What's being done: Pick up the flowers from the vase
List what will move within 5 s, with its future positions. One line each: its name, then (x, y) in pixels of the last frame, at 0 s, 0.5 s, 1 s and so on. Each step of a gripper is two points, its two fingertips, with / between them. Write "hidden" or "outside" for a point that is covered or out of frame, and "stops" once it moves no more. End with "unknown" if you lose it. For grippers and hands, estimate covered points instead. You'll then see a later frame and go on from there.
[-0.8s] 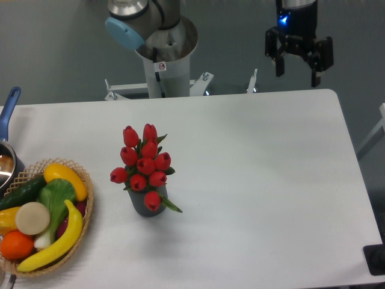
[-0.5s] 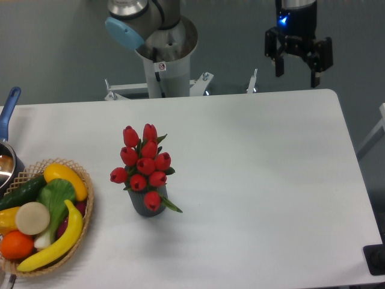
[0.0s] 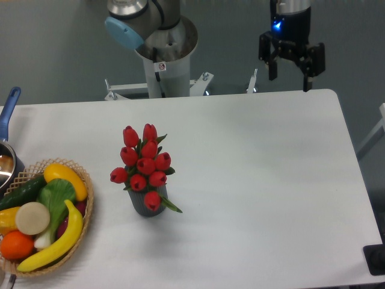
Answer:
gripper: (305, 90)/(273, 79) (298, 95)/(265, 85) (264, 128)/(231, 117) (246, 150)/(213, 136) (224, 166)/(193, 148) (196, 171)/(168, 149) (181, 169)/(154, 145) (163, 175)/(139, 149) (158, 182)/(135, 155) (151, 182)/(134, 161) (146, 179)/(136, 167)

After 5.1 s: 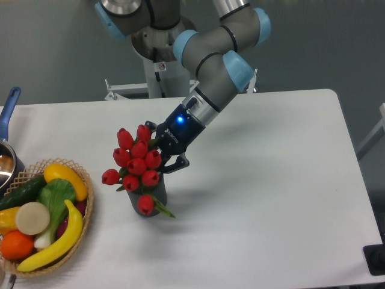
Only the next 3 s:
red tulip bouquet: (138, 171) (140, 163) (142, 152) (145, 133) (154, 114) (199, 93) (303, 82)
gripper: (146, 178)/(136, 167) (144, 173)/(134, 161) (147, 160)/(134, 148) (148, 146)/(133, 134) (151, 133)/(135, 121) (187, 113)/(167, 102) (296, 100)/(275, 91)

